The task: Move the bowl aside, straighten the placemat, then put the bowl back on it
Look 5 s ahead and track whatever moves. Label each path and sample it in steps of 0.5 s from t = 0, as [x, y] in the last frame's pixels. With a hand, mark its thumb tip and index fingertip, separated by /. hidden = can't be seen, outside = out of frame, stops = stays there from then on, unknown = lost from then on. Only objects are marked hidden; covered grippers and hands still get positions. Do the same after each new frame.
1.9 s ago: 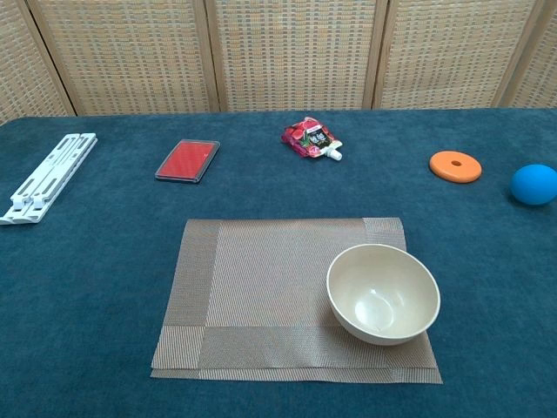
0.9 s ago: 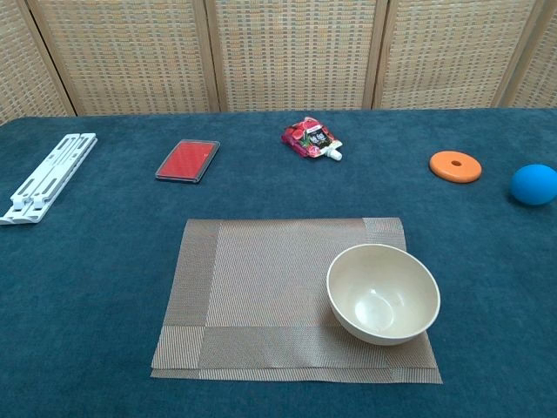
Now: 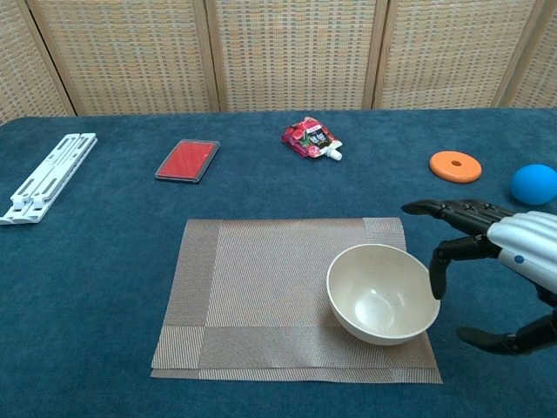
cream bowl: [383, 294] [383, 294] [381, 293] [392, 285] [417, 248] [544, 163] hidden [555, 220] stops
right robot hand: [459, 333]/[439, 296] [431, 332]/[408, 304] [416, 340]/[396, 314] [414, 340]/[421, 330] [436, 301]/[444, 293] outside outside outside outside outside outside

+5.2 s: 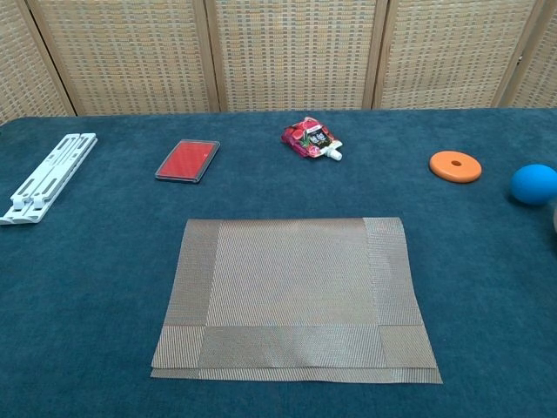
brown woven placemat: [295, 301] [295, 301] [295, 301] [295, 301] [295, 301] [299, 299] [310, 291] [312, 289] [312, 290] [287, 301] [253, 276]
left robot hand: outside [58, 323]/[118, 249] [97, 351]/[160, 276] [128, 360]/[200, 251] [155, 372]/[220, 262] [167, 368]/[227, 265] [182, 348]/[233, 269] [192, 328]/[225, 276] [205, 304]/[215, 284] [174, 252]/[165, 238] [147, 191]/[129, 177]

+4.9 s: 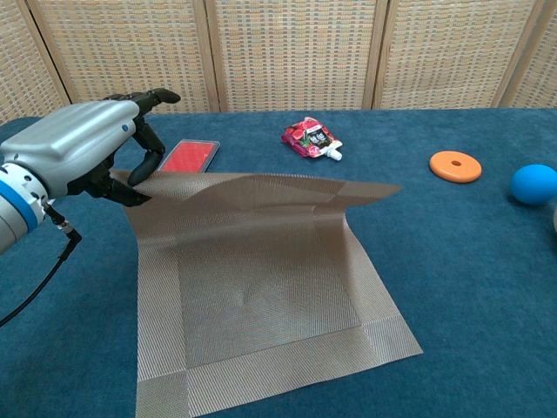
brown woven placemat: [258, 284] [237, 244] [231, 242] [231, 262] stops
left robot hand: [148, 199]/[131, 183] [145, 159]/[121, 152] [141, 153]/[114, 106] [87, 153]/[63, 80] outside outside outside outside outside outside outside
right robot hand: outside outside outside outside outside [555, 327]/[545, 198] [457, 347]/[400, 219] [409, 343]/[362, 228] [383, 351]/[343, 243] [372, 349]/[334, 238] [346, 321]/[319, 234]

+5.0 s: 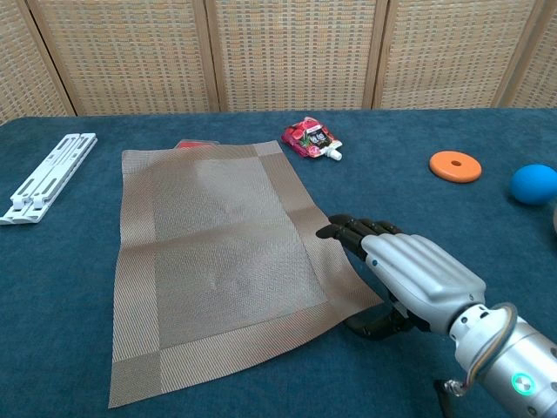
brown woven placemat: [229, 263] [228, 262] [226, 259] [229, 260] [242, 263] [293, 264] [360, 260] [393, 258] [382, 268] stops
left robot hand: outside outside outside outside outside outside outside outside outside [35, 217]/[83, 146] [97, 231]/[150, 161]
right robot hand: [346, 321]/[319, 234] [348, 320]/[326, 262] [342, 302]/[339, 277] [347, 296]/[353, 285] [373, 289]/[380, 277] [451, 251]/[458, 237] [522, 197]/[522, 181] [547, 160]/[540, 145] outside outside outside

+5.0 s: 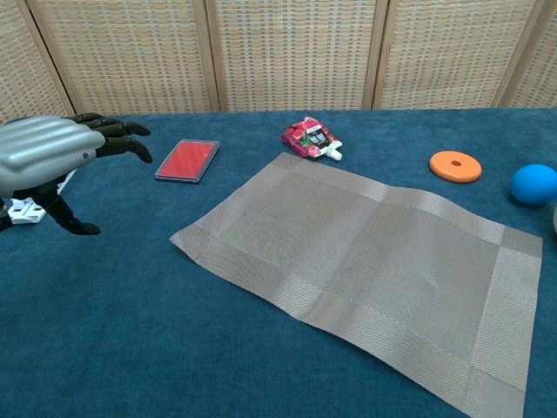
brown woven placemat: [382, 268] [382, 268] [382, 268] [382, 268] [382, 268] [379, 269] [357, 286] [339, 307] [331, 321] [323, 323] [321, 324]
left robot hand: [97, 231]/[150, 161] [130, 240]/[179, 171] [160, 247]/[206, 189] [185, 245]/[224, 205] [192, 246]/[204, 234] [191, 239]/[198, 233] [163, 277]/[172, 272] [139, 333]/[149, 328] [123, 377]/[141, 366] [93, 375]/[138, 325] [42, 336]/[127, 211]

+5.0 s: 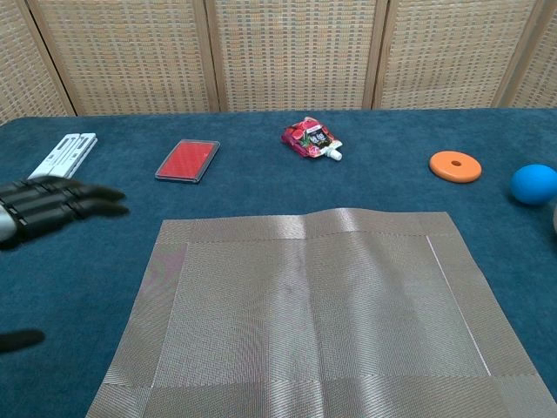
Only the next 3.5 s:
cream bowl: [555, 220] [555, 220] [555, 220] [555, 220] [554, 206] [527, 219] [411, 248] [371, 256]
right robot hand: outside outside outside outside outside [535, 266]/[548, 241] [417, 293]/[427, 272] [409, 313]/[386, 252]

